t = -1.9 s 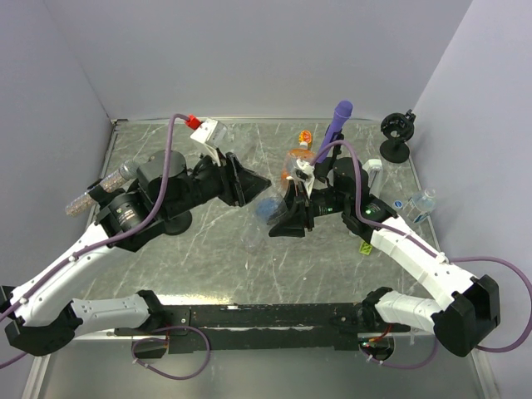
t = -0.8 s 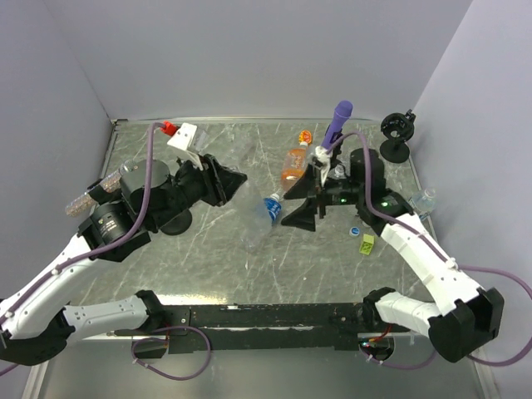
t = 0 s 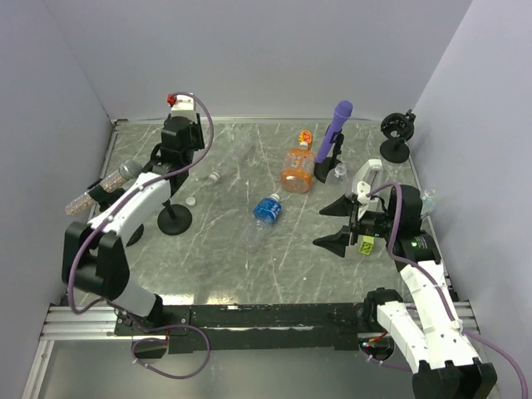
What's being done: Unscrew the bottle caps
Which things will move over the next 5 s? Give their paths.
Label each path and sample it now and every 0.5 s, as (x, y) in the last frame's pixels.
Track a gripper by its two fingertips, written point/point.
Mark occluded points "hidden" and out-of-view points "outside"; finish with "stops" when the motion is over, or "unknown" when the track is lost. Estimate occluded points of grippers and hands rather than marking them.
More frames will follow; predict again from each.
robot's left gripper: (188, 129)/(198, 129) (186, 131)/(195, 131) (183, 135)/(192, 134) (175, 138)/(200, 136) (174, 113)/(203, 110) (184, 113)/(214, 112) (218, 153)/(249, 159) (237, 196)/(267, 204) (246, 208)/(274, 218) (252, 218)/(277, 230) (245, 217)/(269, 228)

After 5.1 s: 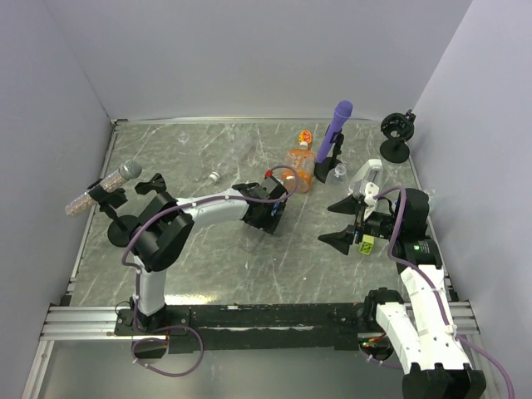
clear bottle with blue label: (262, 221) (270, 215) (294, 218) (311, 219) (315, 221) (315, 221) (317, 223) (319, 229) (319, 236) (318, 240) (318, 241)
robot's left gripper: (244, 219)/(268, 229) (250, 223)/(266, 230) (291, 221)/(306, 229) (307, 225)/(324, 232) (312, 226)/(329, 233) (310, 227)/(328, 233) (306, 229)/(330, 239) (270, 224)/(289, 241) (289, 203)/(304, 222) (310, 203)/(320, 222) (317, 207)/(322, 225)
robot's right gripper: (318, 235)/(328, 207) (318, 235)/(328, 208) (314, 230)/(321, 212) (310, 215)/(320, 209) (307, 216)/(313, 211) (305, 217)/(311, 212) (305, 220)/(310, 213) (307, 231)/(310, 217) (308, 245)/(308, 228) stops

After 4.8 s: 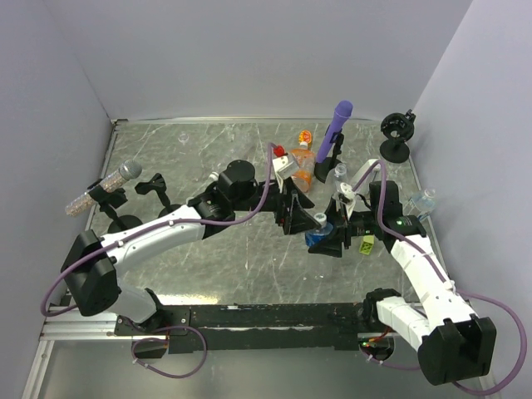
robot's left gripper: (313, 206)/(321, 226) (318, 212)/(323, 228) (321, 213)/(325, 227) (322, 216)/(325, 222) (307, 218)/(314, 220) (307, 216)/(314, 216) (289, 207)/(312, 214) (302, 218)/(311, 241) (313, 219)/(319, 236) (313, 219)/(319, 233) (315, 223)/(316, 225)

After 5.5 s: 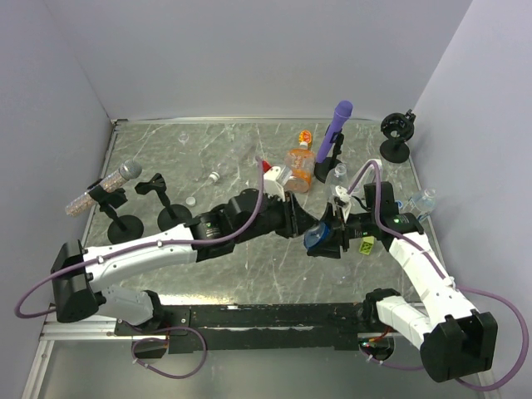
robot's left gripper: (312, 220)/(317, 221) (309, 219)/(315, 217) (300, 223)/(315, 216) (273, 228)/(292, 240) (301, 229)/(308, 253) (310, 227)/(315, 247) (313, 231)/(315, 238) (312, 231)/(317, 237) (312, 227)/(322, 225) (295, 236)/(326, 231) (276, 219)/(293, 231)
robot's right gripper: (306, 251)/(305, 237) (306, 249)/(306, 236) (306, 247)/(306, 234) (307, 253)/(305, 238) (307, 261)/(304, 245) (307, 261)/(304, 245) (307, 261)/(304, 245) (306, 262)/(303, 247) (307, 259)/(304, 244) stops

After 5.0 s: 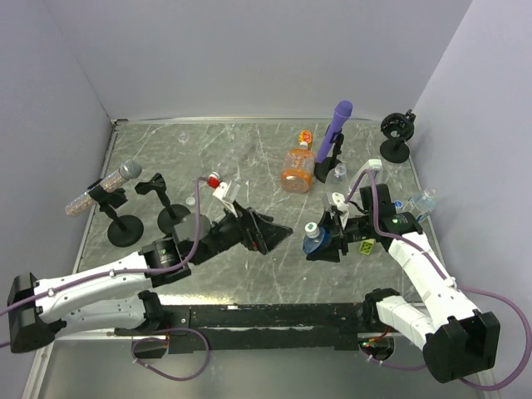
robot's left gripper: (274, 220)/(292, 230) (304, 229)/(312, 252) (312, 226)/(319, 242) (314, 226)/(317, 232) (313, 226)/(319, 229) (309, 228)/(318, 225) (292, 236)/(320, 230) (260, 215)/(280, 227) (294, 218)/(304, 239) (308, 220)/(314, 237) (314, 228)/(315, 231)

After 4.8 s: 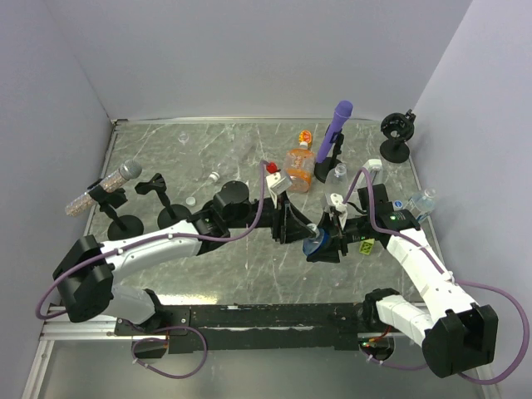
robot's left gripper: (311, 225)/(315, 234) (312, 228)/(314, 231) (314, 226)/(321, 227) (306, 227)/(325, 225) (279, 232)/(308, 236) (284, 216)/(297, 240) (306, 225)/(310, 247) (313, 223)/(316, 239) (315, 226)/(317, 233) (313, 227)/(322, 229) (310, 227)/(320, 226)

